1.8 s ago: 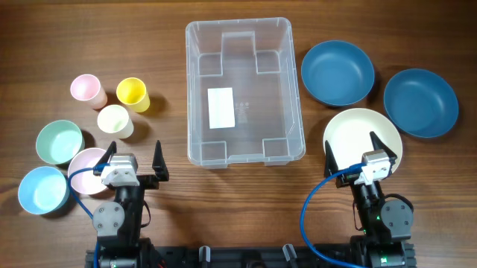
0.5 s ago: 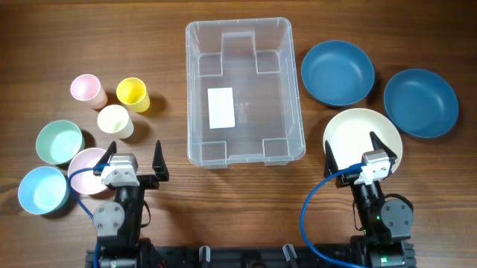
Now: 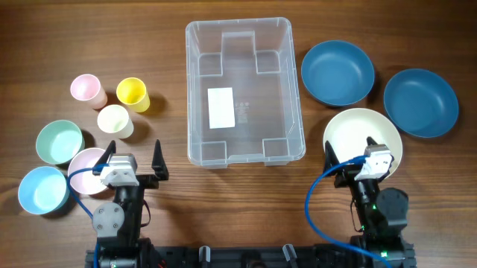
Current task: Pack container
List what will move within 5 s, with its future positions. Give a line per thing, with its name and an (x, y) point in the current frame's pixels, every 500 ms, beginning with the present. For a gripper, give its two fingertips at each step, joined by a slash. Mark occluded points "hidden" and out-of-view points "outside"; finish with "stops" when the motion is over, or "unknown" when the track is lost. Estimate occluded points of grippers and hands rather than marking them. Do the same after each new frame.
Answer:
large cream bowl: (362, 145) (362, 145) (362, 145) (362, 145) (364, 145) (365, 144) (362, 142) (368, 93) (270, 58) (241, 78) (240, 85)
robot's left gripper: (115, 142)/(156, 142) (100, 133)/(142, 125) (115, 127)/(154, 116) (117, 128)/(155, 116) (117, 128)/(155, 116) (117, 128)/(155, 116) (117, 128)/(155, 116) (117, 127)/(155, 116) (110, 137)/(149, 123) (103, 119)/(143, 104) (103, 119)/(143, 104)
robot's right gripper: (329, 143)/(368, 138) (355, 122)/(394, 133) (390, 124)/(424, 152) (385, 160)/(405, 185) (391, 170)/(394, 174) (386, 173)/(387, 174) (384, 176)/(385, 177) (405, 128)/(405, 128) (304, 47)/(304, 47) (267, 58)/(273, 57) (312, 10)/(342, 11)

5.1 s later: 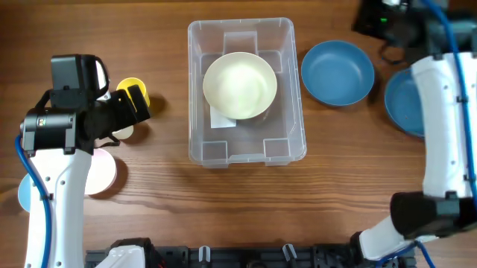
large dark blue bowl: (338, 73) (338, 73) (305, 72) (268, 71) (241, 76) (242, 82) stops
large dark blue bowl: (422, 102) (424, 103) (425, 103) (425, 103) (425, 103) (425, 103) (425, 103) (425, 105) (398, 97) (311, 51) (245, 72)
robot's right gripper: (356, 11)/(387, 19) (362, 77)/(383, 85) (364, 79)/(365, 79) outside (269, 67)/(280, 66) (400, 31)/(428, 40) (387, 96)/(407, 105) (386, 107)/(393, 110) (369, 88)/(370, 88) (252, 48)/(252, 48) (227, 83)/(228, 82)

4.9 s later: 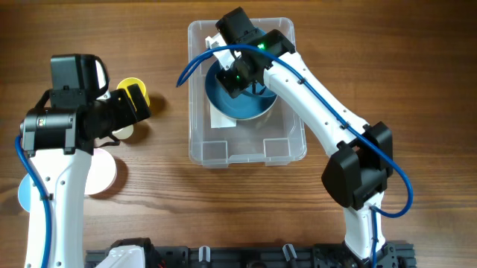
clear plastic container: (246, 92) (246, 92) (246, 92) (245, 85) stops
large cream bowl: (241, 87) (243, 85) (243, 85) (243, 71) stops
large dark blue bowl: (242, 85) (243, 83) (243, 83) (243, 69) stops
large dark blue bowl: (245, 71) (244, 79) (243, 80) (244, 67) stops
robot's left gripper: (103, 118)/(143, 103) (103, 118)/(143, 102) (102, 117)/(143, 101) (102, 117)/(143, 101) (102, 117)/(143, 101) (102, 117)/(143, 101) (102, 117)/(143, 101) (103, 117)/(143, 101) (103, 117)/(143, 101) (103, 117)/(143, 101) (116, 83)/(151, 68)
robot's right gripper: (229, 82)/(229, 82) (220, 88)/(228, 81) (236, 121)/(243, 116) (240, 118)/(248, 115) (252, 69)/(252, 69) (278, 47)/(278, 47) (275, 58)/(275, 58) (275, 49)/(275, 48) (277, 53)/(277, 53) (337, 32)/(360, 37) (371, 86)/(398, 100)

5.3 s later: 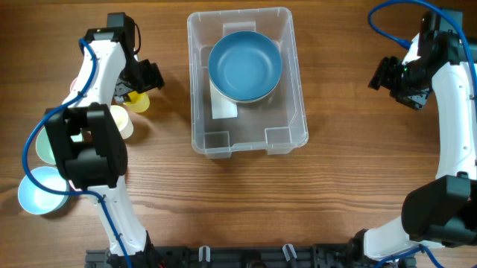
clear plastic container: (247, 83) (247, 83) (247, 83) (247, 83) (250, 83) (248, 83) (237, 83) stops
large cream bowl: (244, 70) (244, 70) (244, 70) (245, 70) (246, 71) (245, 71) (239, 71) (234, 70) stops
large dark blue bowl: (245, 67) (245, 67) (245, 67) (246, 67) (247, 68) (246, 68) (239, 68) (234, 68) stops
large dark blue bowl: (245, 65) (245, 65) (245, 65) (246, 66) (247, 66) (246, 66) (239, 67) (234, 66) stops
yellow cup: (133, 95) (175, 95) (253, 100) (273, 121) (283, 122) (282, 122) (269, 125) stops
cream cup: (116, 122) (116, 122) (116, 122) (116, 122) (116, 122) (116, 122) (116, 122) (116, 122) (116, 122) (117, 118) (146, 92)
robot's left gripper: (131, 100)/(159, 89) (160, 82)/(160, 82) (269, 90)/(269, 90) (286, 120)/(286, 120) (264, 101)/(286, 104) (114, 61)/(137, 50) (109, 64)/(135, 52) (108, 65)/(136, 52) (98, 131)/(126, 115) (117, 123)/(141, 111) (154, 74)/(155, 74)
robot's right gripper: (372, 85)/(397, 98) (372, 85)/(397, 98) (372, 84)/(397, 97) (372, 84)/(397, 96) (369, 81)/(391, 90) (311, 84)/(325, 86) (293, 74)/(307, 75) (289, 62)/(307, 63) (347, 65)/(372, 69) (346, 68)/(371, 72) (346, 68)/(371, 72)

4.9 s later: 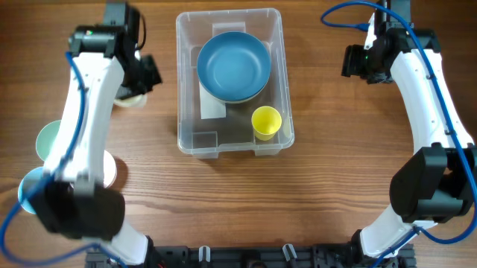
cream cup: (129, 92) (256, 97) (265, 116) stops
pink cup: hidden (89, 92) (89, 92) (89, 93) (90, 94) (91, 95) hidden (265, 114) stops
small pink bowl: (92, 171) (92, 171) (92, 171) (92, 171) (92, 171) (92, 171) (92, 171) (92, 171) (92, 171) (92, 171) (100, 146)
robot's left gripper: (144, 95)/(144, 95) (273, 100)/(273, 100) (270, 107)/(286, 108) (49, 78)/(71, 57) (84, 89)/(102, 74) (105, 91)/(105, 91) (236, 75)/(236, 75) (269, 109)/(283, 111) (69, 110)/(95, 92) (103, 164)/(122, 143) (116, 159)/(117, 158)

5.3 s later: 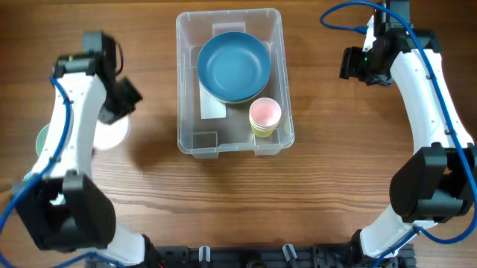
small pink bowl: (105, 127) (188, 106) (217, 121) (218, 124) (218, 124) (218, 124) (218, 124) hidden hidden hidden hidden
small green bowl: (60, 142) (60, 142) (60, 142) (60, 142) (60, 142) (74, 141) (186, 110) (211, 110) (215, 118) (217, 123) (217, 123)
small light blue bowl: (43, 191) (43, 191) (43, 191) hidden (43, 191) (43, 191) (43, 191) (43, 190) (44, 190) (50, 185) (64, 172)
robot's left gripper: (126, 123)/(126, 123) (241, 107)/(241, 107) (226, 119)/(226, 119) (129, 72)/(153, 61) (64, 133)/(81, 115) (90, 130)/(90, 130) (204, 79)/(205, 79) (230, 116)/(249, 115) (47, 117)/(65, 95) (55, 187)/(62, 164) (78, 160)/(78, 160)

